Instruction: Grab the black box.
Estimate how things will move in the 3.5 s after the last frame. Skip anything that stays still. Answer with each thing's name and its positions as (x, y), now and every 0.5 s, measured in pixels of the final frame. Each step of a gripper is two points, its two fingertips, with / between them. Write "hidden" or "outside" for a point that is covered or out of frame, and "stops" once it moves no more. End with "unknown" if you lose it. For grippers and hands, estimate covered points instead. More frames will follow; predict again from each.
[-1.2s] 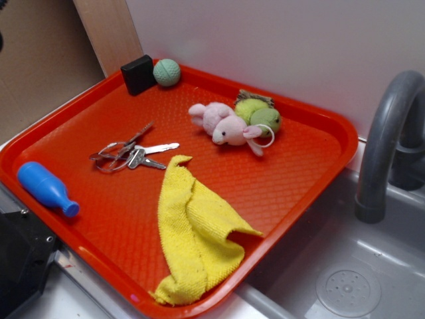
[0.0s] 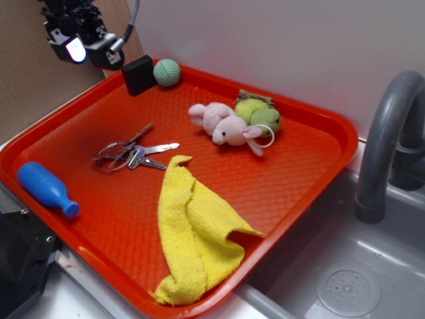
black box: (139, 75) (139, 75) (139, 75) (139, 75) (139, 75) (139, 76) (135, 79) (116, 73)
robot's right gripper: (77, 60)/(108, 65) (71, 50)/(98, 60) (86, 52)/(112, 62) (102, 63)/(127, 74) (117, 74)/(145, 82) (127, 79)/(156, 86) (139, 81)/(158, 85) (120, 82)/(136, 84)

